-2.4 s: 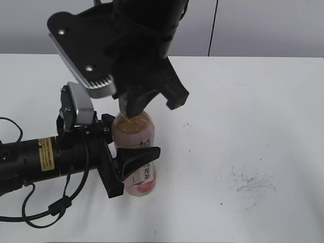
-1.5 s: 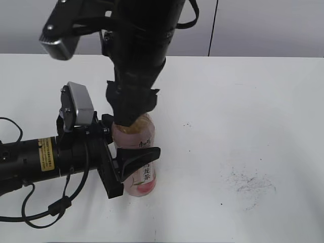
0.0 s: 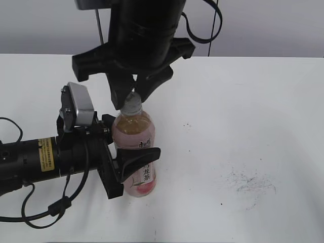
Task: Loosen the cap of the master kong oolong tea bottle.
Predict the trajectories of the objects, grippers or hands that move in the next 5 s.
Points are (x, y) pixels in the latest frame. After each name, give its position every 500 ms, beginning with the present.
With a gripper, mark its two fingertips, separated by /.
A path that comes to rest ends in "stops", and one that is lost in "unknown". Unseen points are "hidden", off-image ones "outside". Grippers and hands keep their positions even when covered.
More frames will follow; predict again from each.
robot's right gripper: (119, 102)/(137, 97) (123, 107)/(130, 94) (133, 109)/(118, 96) (135, 109)/(114, 99) (126, 114)/(130, 85) (113, 108)/(142, 91) (111, 99)/(141, 84) (114, 98)/(143, 81) (121, 115)/(147, 98) (123, 107)/(140, 96) (130, 109)/(135, 94)

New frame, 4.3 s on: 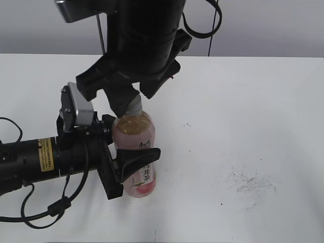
robot's right gripper: (119, 110)/(144, 95) (127, 107)/(139, 95) (136, 109)/(126, 94) (138, 103)/(117, 101) (142, 111)/(110, 95) (128, 119)/(130, 85) (117, 110)/(145, 91) (125, 104)/(139, 95) (133, 107)/(132, 91) (137, 104)/(118, 97) (134, 99)/(115, 102)

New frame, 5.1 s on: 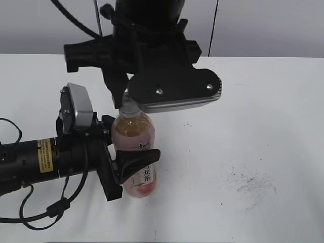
grey bottle cap: (130, 103) (131, 103) (130, 102) (128, 104) (128, 104) (128, 103) (126, 105) (125, 96) (149, 92) (219, 117) (230, 162)
robot's right gripper: (134, 98)/(115, 101) (135, 95)/(116, 98) (135, 94)/(116, 98) (129, 97)/(110, 103) (134, 94)/(116, 99) (130, 93)/(112, 100) (126, 94)/(109, 102) (130, 90)/(113, 96) (151, 73)/(131, 73) (226, 118)/(210, 114) (236, 170)/(224, 163)

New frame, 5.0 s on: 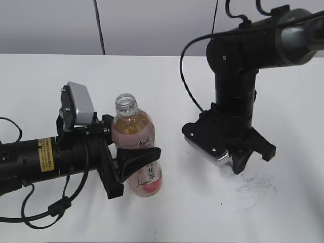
grey bottle cap: (230, 162) (228, 175) stops
pink oolong tea bottle: (136, 150) (136, 150) (138, 149) (141, 149) stops
robot's left gripper: (148, 131)/(157, 149) (148, 131)/(156, 149) (146, 128)/(157, 147) (145, 126)/(158, 150) (145, 124)/(158, 149) (144, 104)/(158, 130) (137, 73)/(153, 101) (109, 34)/(132, 63) (30, 73)/(60, 81) outside outside
robot's right gripper: (236, 170)/(224, 163) (234, 179)/(219, 156) (217, 157)/(210, 136) (213, 155)/(209, 134) (210, 151)/(207, 130) (207, 152)/(204, 131) (208, 151)/(207, 130) (216, 137)/(222, 116) (239, 115)/(252, 94) (281, 97)/(304, 72) outside

